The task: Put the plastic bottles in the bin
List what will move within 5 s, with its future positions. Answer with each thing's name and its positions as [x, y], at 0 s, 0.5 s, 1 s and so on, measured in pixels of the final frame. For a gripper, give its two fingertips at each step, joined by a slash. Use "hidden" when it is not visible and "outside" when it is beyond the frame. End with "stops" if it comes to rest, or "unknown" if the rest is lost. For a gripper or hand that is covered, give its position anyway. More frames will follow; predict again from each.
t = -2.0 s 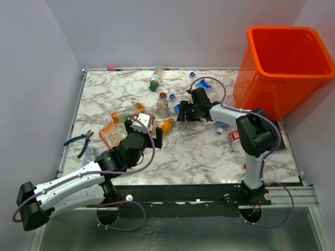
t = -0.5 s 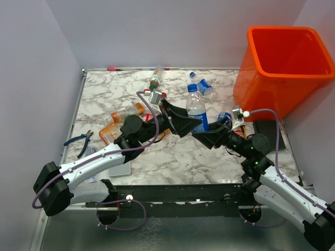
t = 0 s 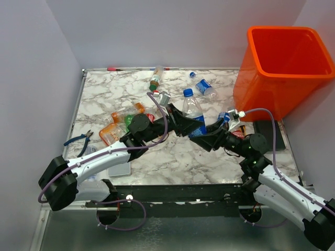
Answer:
clear bottle with blue cap and label: [194, 116] [178, 112] [175, 131] [176, 132] [198, 114] [249, 67] [289, 29] hidden hidden hidden hidden
robot's left gripper: [200, 118]/[203, 121] [183, 111]/[188, 116] [178, 127]/[183, 134] [180, 129]/[184, 136] [180, 132]/[184, 139] [156, 117]/[171, 132] [137, 118]/[156, 127] [137, 120]/[156, 127] [139, 120]/[158, 128] [135, 121]/[155, 126] [138, 120]/[158, 125]
robot's right gripper: [191, 136]/[193, 131] [199, 132]/[206, 120] [197, 111]/[207, 101] [179, 114]/[186, 104] [174, 116]/[176, 112] [218, 60]/[225, 59] [310, 6]/[317, 12] [280, 10]/[293, 19] outside/[287, 11] [188, 87]/[204, 84] [188, 124]/[203, 125]

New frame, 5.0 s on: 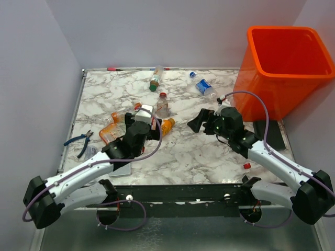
small orange juice bottle: [164, 128] [164, 128] [165, 129] [167, 128] [170, 124] [173, 121] [173, 123] [173, 125] [203, 93] [264, 55] hidden
robot's left gripper: [138, 120]/[157, 124] [158, 117]/[174, 125] [157, 127]/[170, 135] [160, 131]/[170, 136] [170, 126]/[178, 130] [175, 124]/[180, 130] [175, 126]/[180, 133] [173, 126]/[181, 136] [155, 119]/[169, 127] [137, 120]/[155, 123] [132, 124]/[150, 124]
robot's right gripper: [188, 123]/[203, 125] [193, 131]/[207, 132] [196, 135]/[210, 136] [197, 135]/[211, 136] [193, 120]/[201, 118] [174, 117]/[181, 114] [171, 109]/[176, 107] [169, 114]/[172, 113] [195, 87]/[203, 83] [286, 25]/[297, 30] [299, 43]/[306, 49]

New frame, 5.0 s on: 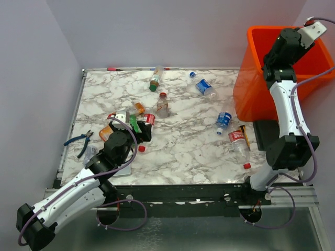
water bottle with red label: [239, 145] [239, 145] [239, 145] [238, 145] [235, 145] [233, 145] [225, 122] [209, 106] [200, 99] [199, 98] [197, 107]
robot's left gripper: [132, 124]/[150, 124] [131, 124]/[150, 124] [129, 125]/[148, 124] [131, 124]/[150, 124] [133, 125]/[152, 125] [134, 124]/[152, 125] [138, 122]/[156, 124] [176, 125]/[184, 137] [185, 124]/[189, 137] [189, 124]/[191, 131] [189, 126]/[191, 131]
robot's right gripper: [298, 43]/[305, 50] [277, 13]/[296, 31] [211, 95]/[230, 98] [229, 134]/[246, 142] [227, 140]/[243, 148] [222, 145]/[237, 153] [219, 126]/[227, 131] [200, 107]/[203, 107] [193, 103]/[193, 101] [191, 105]/[191, 103] [188, 109]/[189, 103]

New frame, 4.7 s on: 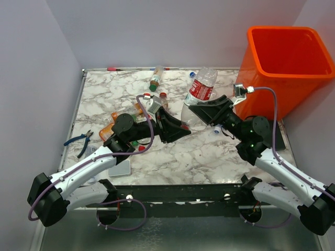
water bottle with red label: [198, 98] [196, 114] [194, 130] [193, 145] [189, 141] [188, 139] [197, 131] [204, 123] [203, 120] [200, 120] [195, 122]
robot's left gripper: [189, 126]/[191, 130] [188, 127]/[190, 132] [170, 121]/[172, 128] [171, 128]/[169, 132] [174, 125]/[171, 128] [173, 124]/[170, 127] [166, 113]/[167, 131] [171, 105]/[187, 121] [195, 103]/[201, 112] [202, 116]/[205, 124] [201, 119]/[203, 123]
robot's right gripper: [190, 105]/[190, 103] [189, 110]/[192, 104] [235, 101]/[251, 87] [194, 125]/[207, 113] [191, 149]/[201, 138] [191, 151]/[197, 145] [199, 138]/[204, 132] [197, 132]/[201, 127] [197, 130]/[200, 125] [192, 129]/[194, 124] [194, 137]/[200, 126]

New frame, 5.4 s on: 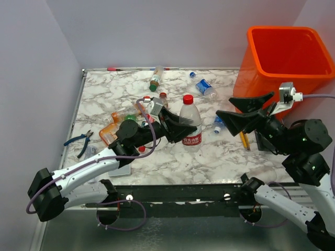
water bottle with red label: [191, 124] [185, 129] [186, 129] [205, 104] hidden hidden hidden hidden [272, 81] stops
robot's left gripper: [194, 121]/[197, 126] [188, 126]/[191, 132] [189, 127]/[192, 133] [176, 116]/[188, 130] [142, 113]/[161, 124] [140, 117]/[159, 126] [141, 118]/[160, 127] [142, 119]/[160, 128] [140, 121]/[159, 128] [142, 119]/[158, 122] [143, 122]/[158, 126]
robot's right gripper: [216, 110]/[228, 98] [184, 102]/[193, 95] [180, 108]/[186, 103] [193, 96]/[198, 94] [285, 13]/[296, 16] outside [303, 17]/[319, 36] [233, 34]/[253, 41] [196, 124]/[213, 126] [196, 127]/[211, 130] [198, 129]/[213, 131]

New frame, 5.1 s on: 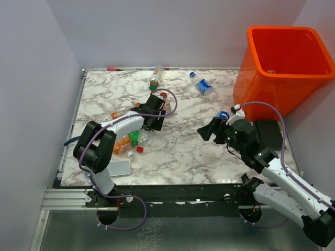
water bottle with red label: [147, 129] [150, 124] [158, 106] [158, 106] [159, 106] [168, 108] [174, 114] [171, 124] [169, 128] [168, 126] [179, 136]
robot's left gripper: [143, 123]/[157, 127] [147, 124]/[156, 126] [157, 102]/[163, 100] [159, 100]/[161, 98] [159, 101]/[162, 99] [141, 94]/[154, 96] [154, 109]/[162, 128] [168, 117]/[164, 133] [170, 117]/[166, 125] [168, 115]/[167, 124] [182, 134]/[187, 145]
robot's right gripper: [199, 129]/[213, 131] [197, 131]/[212, 132] [183, 135]/[191, 129] [167, 130]/[174, 124] [163, 127]/[166, 124] [176, 127]/[179, 124] [184, 137]/[189, 134] [180, 141]/[185, 139] [181, 145]/[185, 142] [181, 140]/[190, 131] [195, 118]/[204, 106]

